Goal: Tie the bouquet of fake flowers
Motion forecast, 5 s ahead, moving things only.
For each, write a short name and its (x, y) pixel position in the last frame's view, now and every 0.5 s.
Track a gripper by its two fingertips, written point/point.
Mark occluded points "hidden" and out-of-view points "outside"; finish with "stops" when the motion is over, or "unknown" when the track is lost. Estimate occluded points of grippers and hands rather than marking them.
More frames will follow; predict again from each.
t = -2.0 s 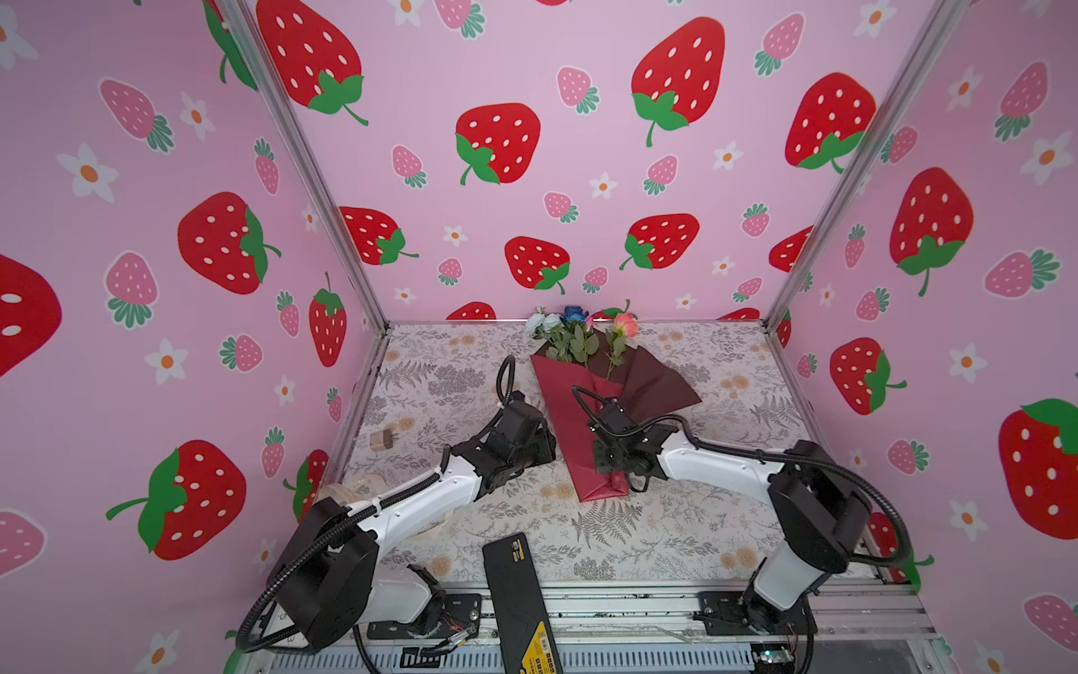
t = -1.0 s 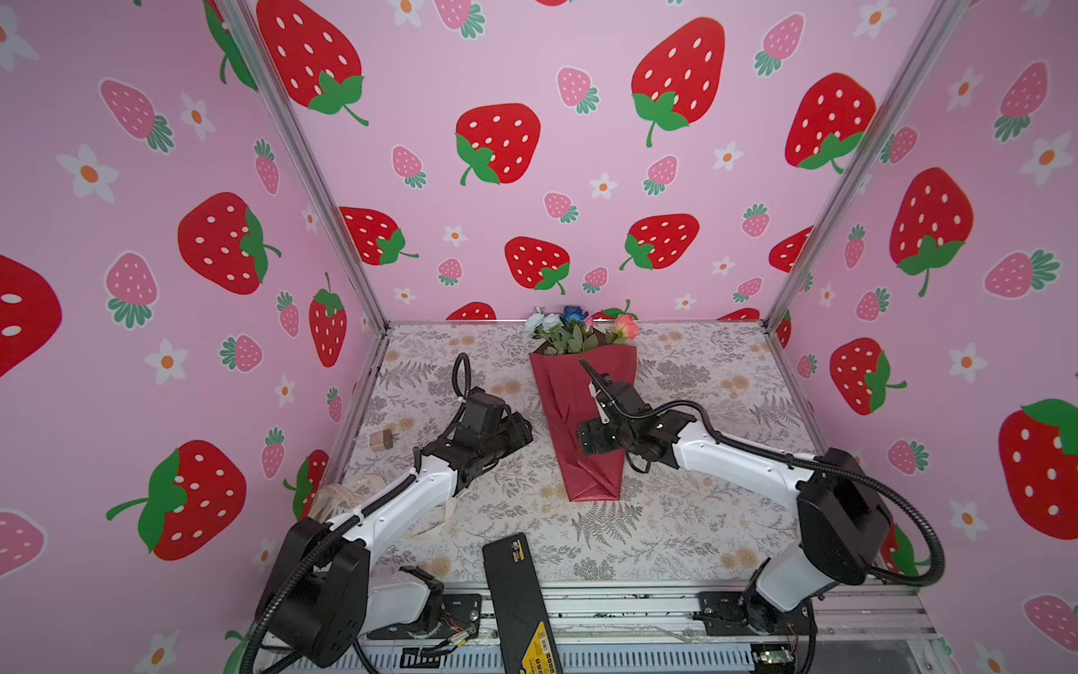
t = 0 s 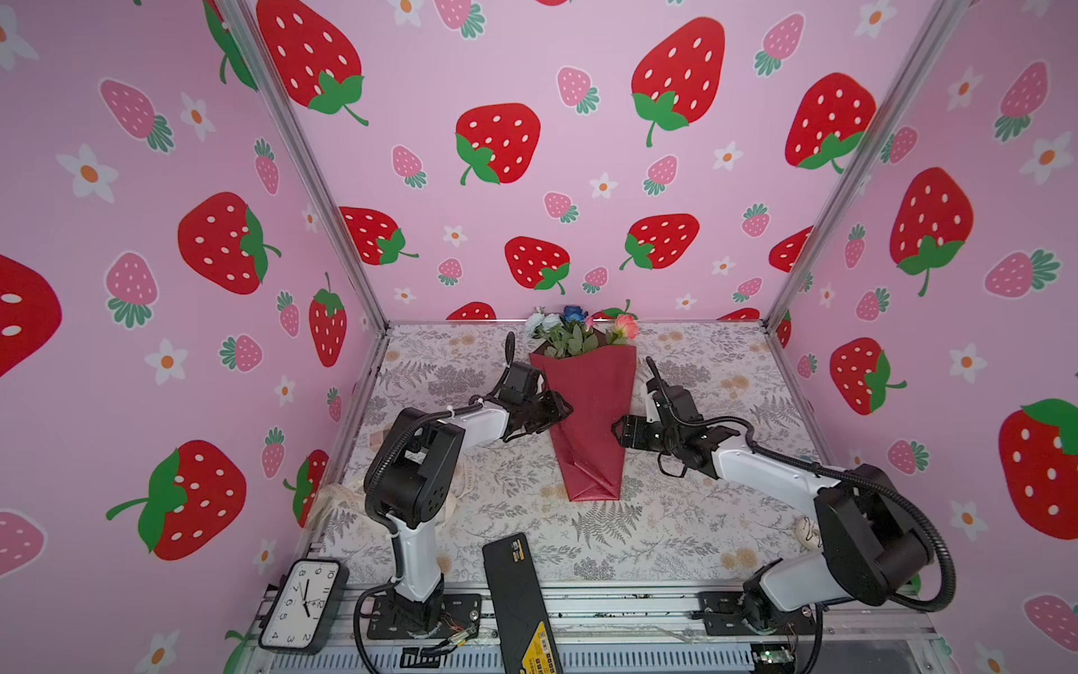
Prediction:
left gripper: (566, 401)/(568, 415) (558, 406)/(559, 421) (554, 409)/(554, 425) (552, 411)/(552, 426) (552, 411)/(552, 426) (552, 411)/(552, 426) (552, 412)/(552, 427) (551, 405)/(552, 421) (547, 397)/(549, 413) (544, 389)/(546, 405) (549, 388)/(551, 403)
right gripper: (617, 421)/(618, 441) (623, 418)/(627, 436) (617, 408)/(623, 421) (601, 411)/(608, 423) (608, 384)/(615, 394) (622, 352)/(627, 362) (628, 340)/(634, 352) (638, 362)/(642, 375) (622, 380)/(625, 393) (602, 379)/(607, 391) (611, 384)/(617, 396)

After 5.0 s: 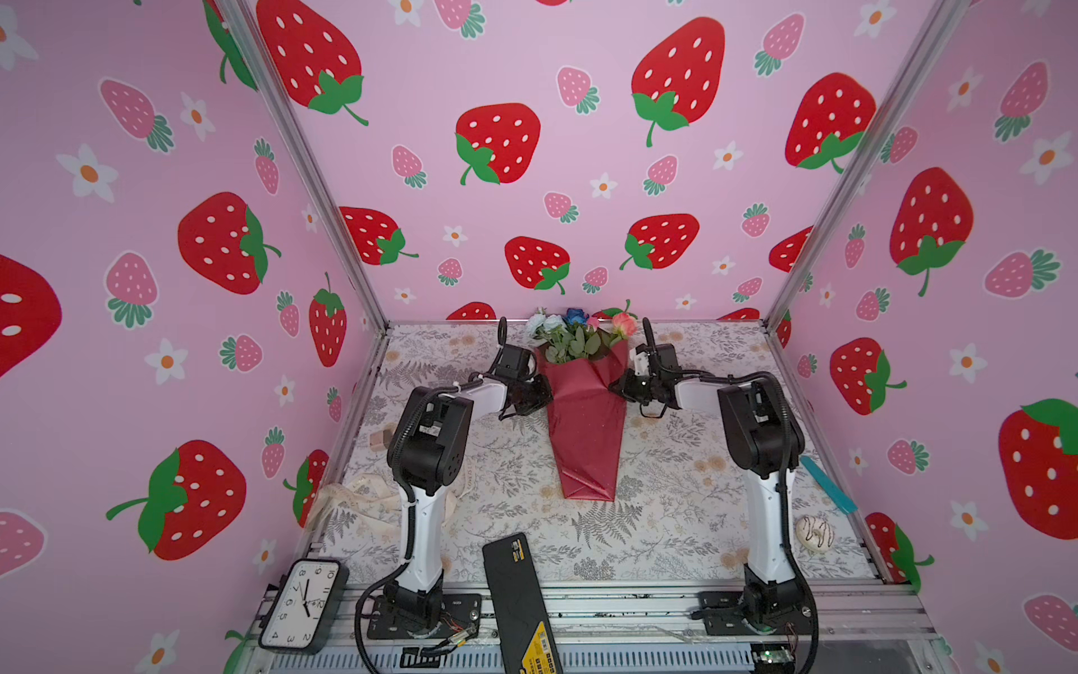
bouquet in red wrapping paper: (584, 394) (642, 413) (709, 420) stops
cream ribbon: (387, 502) (387, 502) (387, 502) (387, 502) (387, 502) (392, 499) (388, 496) (389, 492) (432, 482) (535, 462) (564, 453)
left gripper: (549, 388)/(551, 403) (606, 401)/(606, 415) (672, 406)/(672, 420) (644, 381)/(651, 396) (595, 372)/(606, 391) (488, 404)/(499, 428) (470, 472)/(473, 490) (476, 480)/(477, 497) (518, 464)/(519, 480) (603, 431)/(607, 445) (562, 414)/(568, 431)
right gripper: (611, 384)/(617, 396) (670, 403)/(677, 415) (738, 411)/(743, 423) (760, 390)/(758, 406) (760, 380)/(754, 399) (714, 393)/(709, 415) (714, 390)/(709, 412) (716, 387)/(711, 409) (716, 387)/(711, 409) (711, 389)/(707, 412) (649, 420)/(652, 443)

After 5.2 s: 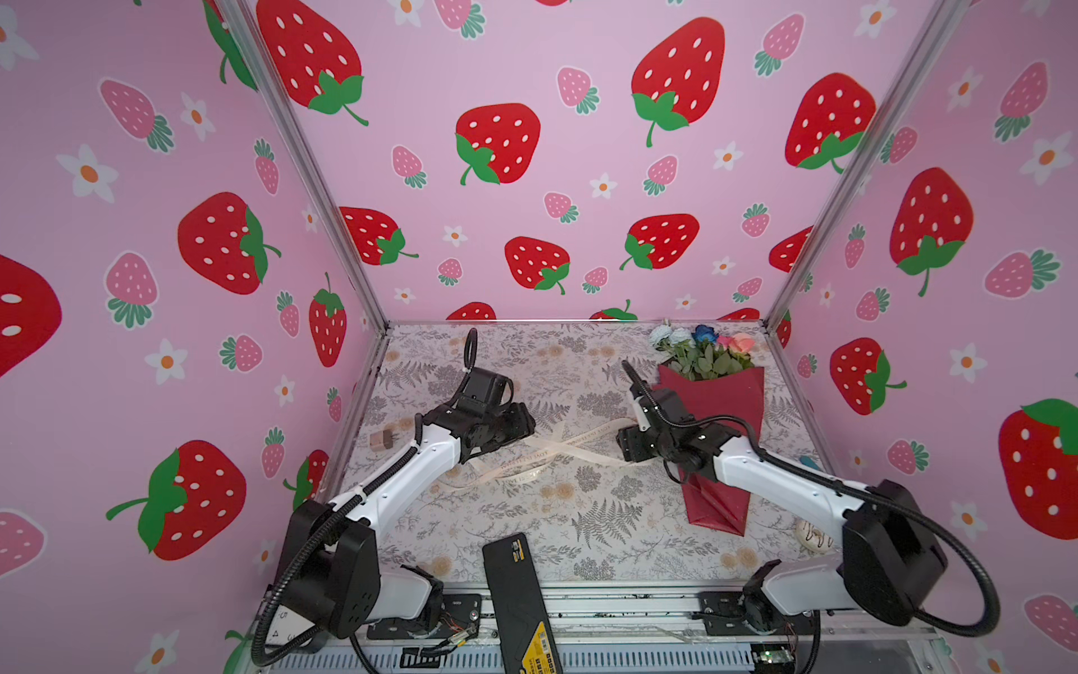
cream ribbon: (561, 452) (531, 460) (523, 462) (518, 461) (517, 460) (519, 449) (500, 407) (533, 445) (537, 465) stops
left gripper: (527, 411)/(534, 430) (486, 442)/(492, 460) (473, 459)/(474, 475) (464, 464)/(458, 480) (460, 467)/(455, 479) (422, 399)/(419, 411) (358, 317)/(352, 329) (414, 402)/(409, 417) (453, 429)/(453, 447) (466, 402)/(479, 419) (465, 401)/(480, 418)
right gripper: (618, 435)/(625, 458) (563, 455)/(575, 473) (558, 454)/(569, 471) (562, 448)/(573, 465) (572, 443)/(582, 462) (618, 404)/(625, 425) (631, 376)/(635, 396) (670, 387)/(672, 405) (705, 396)/(709, 413) (685, 391)/(685, 411) (660, 402)/(662, 424)

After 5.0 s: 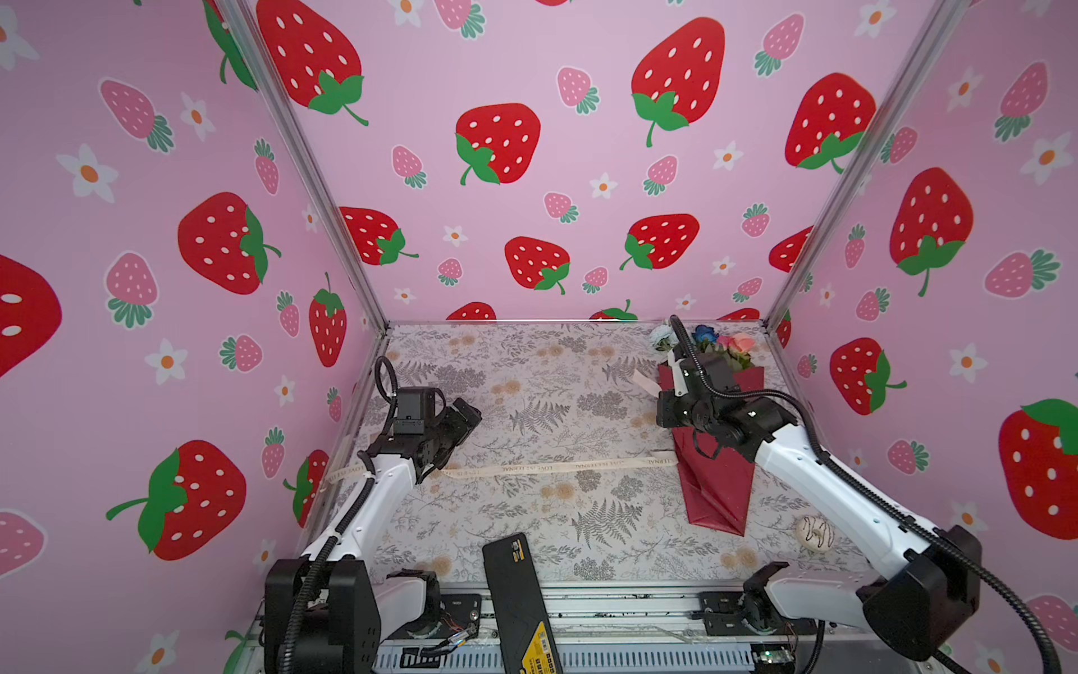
bouquet in red wrapping paper: (711, 418) (711, 418) (711, 418) (711, 418) (711, 418) (711, 418) (710, 417) (706, 413) (702, 409) (697, 403) (693, 400)
left gripper: (465, 401)/(480, 418) (486, 393)/(502, 410) (549, 378)/(563, 396) (637, 391)/(644, 408) (675, 406)/(680, 423) (671, 407)/(674, 423) stops
right gripper: (659, 403)/(660, 425) (650, 442)/(652, 466) (664, 431)/(666, 456) (737, 411)/(732, 432) (765, 416)/(755, 436) (757, 419)/(746, 438) (746, 422)/(736, 439) (716, 415)/(709, 432) (694, 412)/(688, 428) (681, 412)/(678, 429) (678, 413)/(676, 430)

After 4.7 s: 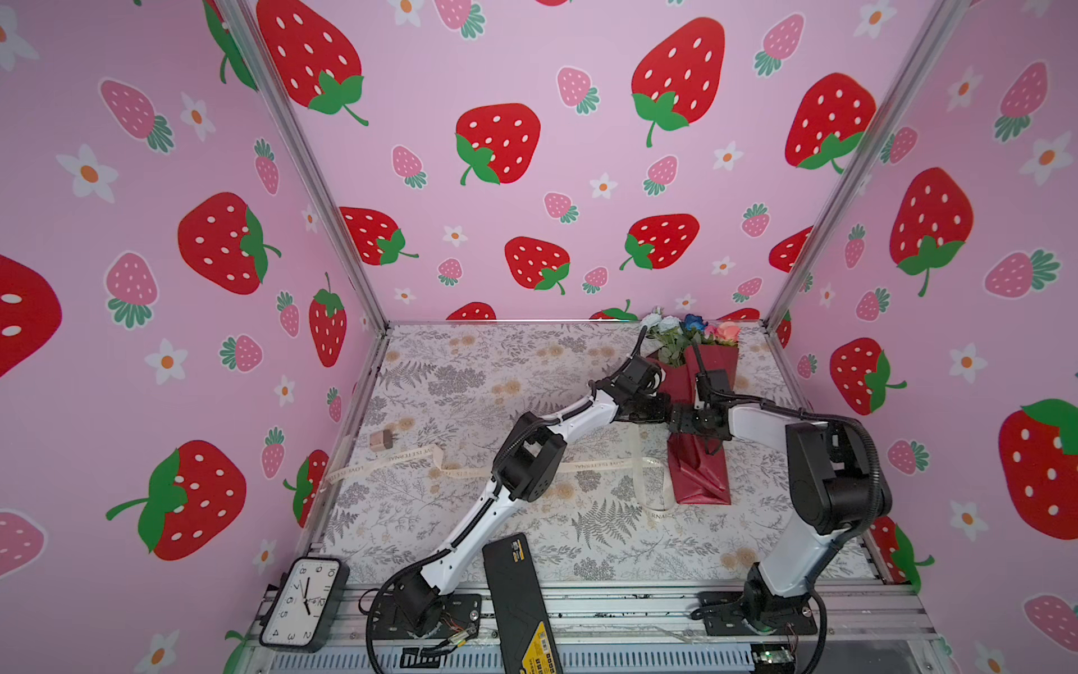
bouquet in red wrapping paper: (696, 401) (691, 399) (699, 400) (714, 393) (721, 374) (731, 353) (755, 324) (745, 308) (659, 353) (574, 423) (573, 436)
left gripper: (672, 404)/(672, 420) (667, 401)/(669, 416) (649, 383)/(656, 399) (635, 412)/(640, 430) (637, 469)/(635, 487) (658, 481)/(652, 500) (695, 467)/(693, 486) (672, 457)/(673, 477) (577, 447)/(578, 471) (510, 435)/(515, 462) (520, 436)/(527, 463)
right gripper: (675, 413)/(674, 430) (680, 414)/(678, 430) (690, 417)/(689, 433) (704, 409)/(703, 425) (714, 392)/(712, 410) (722, 379)/(720, 398) (737, 359)/(734, 379) (727, 354)/(723, 374) (654, 395)/(652, 415) (571, 450)/(571, 468) (561, 462)/(563, 480)

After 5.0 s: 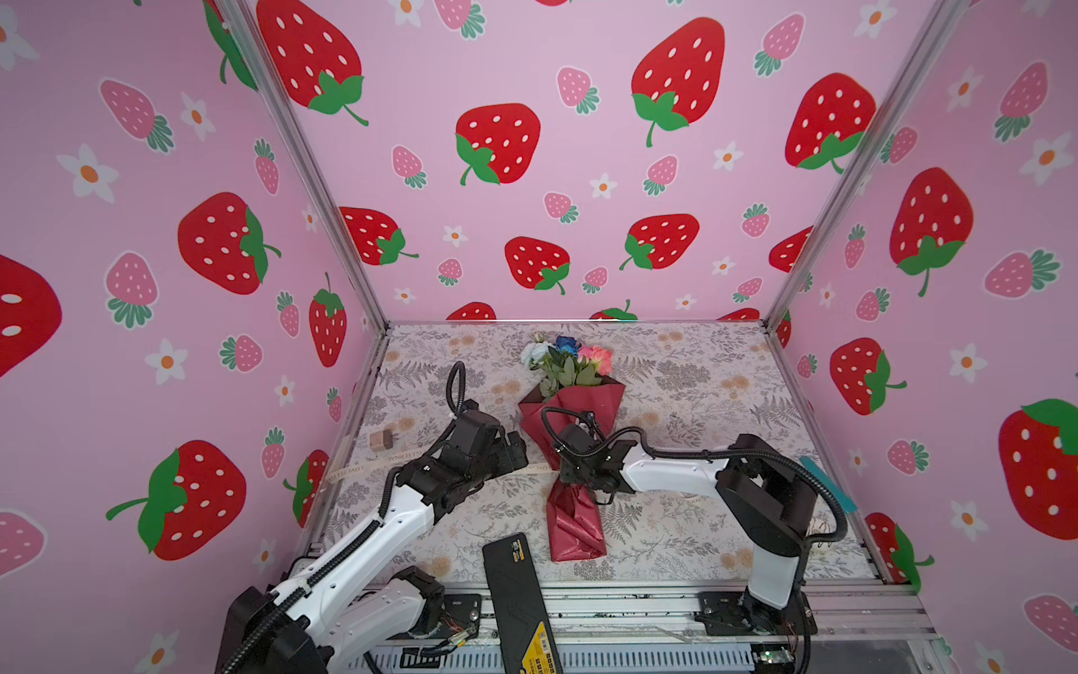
left gripper: (520, 436)/(527, 463) (525, 437)/(531, 463) (526, 438)/(533, 463) (492, 425)/(504, 452) (455, 425)/(468, 447) (425, 426)/(438, 443) (418, 432)/(427, 448) (411, 441)/(405, 462) (399, 437)/(392, 468) (417, 426)/(402, 468) (435, 421)/(417, 465)
right gripper: (561, 462)/(563, 480) (557, 450)/(557, 472) (564, 435)/(563, 460) (630, 416)/(628, 443) (633, 438)/(635, 463) (635, 454)/(640, 478) (639, 448)/(644, 472) (651, 436)/(655, 462) (666, 414)/(666, 441) (673, 404)/(671, 431) (678, 401)/(675, 428)

